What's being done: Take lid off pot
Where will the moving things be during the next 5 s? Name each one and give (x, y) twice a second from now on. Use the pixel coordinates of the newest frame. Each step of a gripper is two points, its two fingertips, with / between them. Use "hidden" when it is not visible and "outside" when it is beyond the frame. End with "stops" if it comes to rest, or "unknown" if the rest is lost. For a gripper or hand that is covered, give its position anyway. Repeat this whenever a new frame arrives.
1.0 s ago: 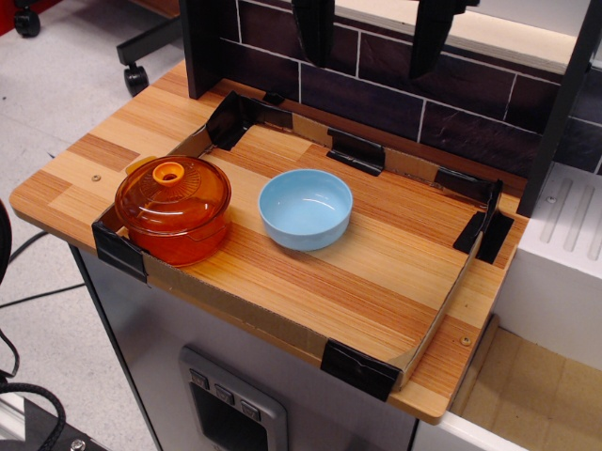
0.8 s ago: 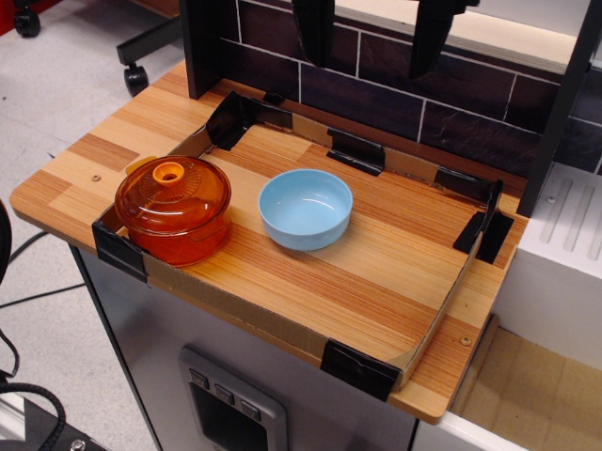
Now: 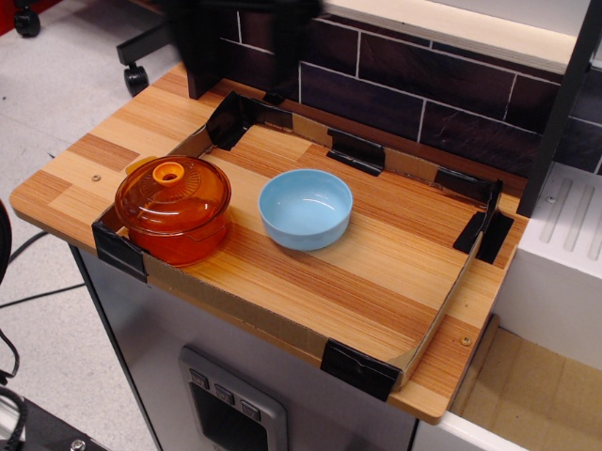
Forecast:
orange transparent pot lid: (173, 195) (173, 195) (173, 195) (173, 195) (173, 195) (172, 195) (166, 180) (195, 119) (233, 119) (245, 134) (253, 152)
black robot gripper: (199, 79)/(285, 87) (159, 109)/(234, 120) (138, 150)/(206, 166) (138, 167)/(203, 187) (125, 182)/(187, 204) (142, 183)/(179, 195) (137, 165)/(171, 174) (168, 106)/(204, 109) (212, 109)/(246, 112) (223, 122)/(258, 126) (235, 143)/(268, 147)

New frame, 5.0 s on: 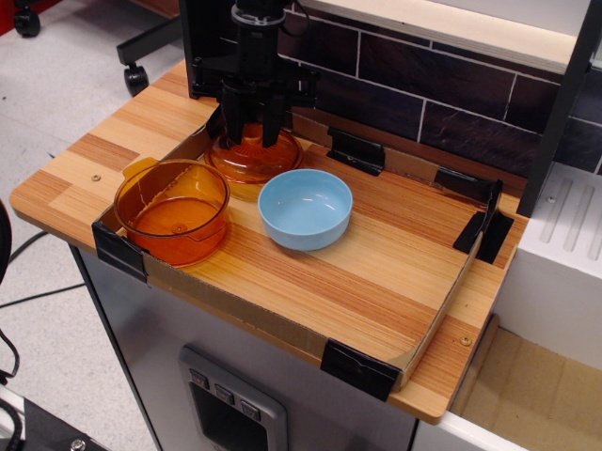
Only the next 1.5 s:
orange transparent pot lid: (253, 152) (265, 168) stops
black robot gripper: (235, 143)/(268, 147) (233, 132)/(288, 138) (209, 62)/(283, 65) (200, 39)/(275, 43)

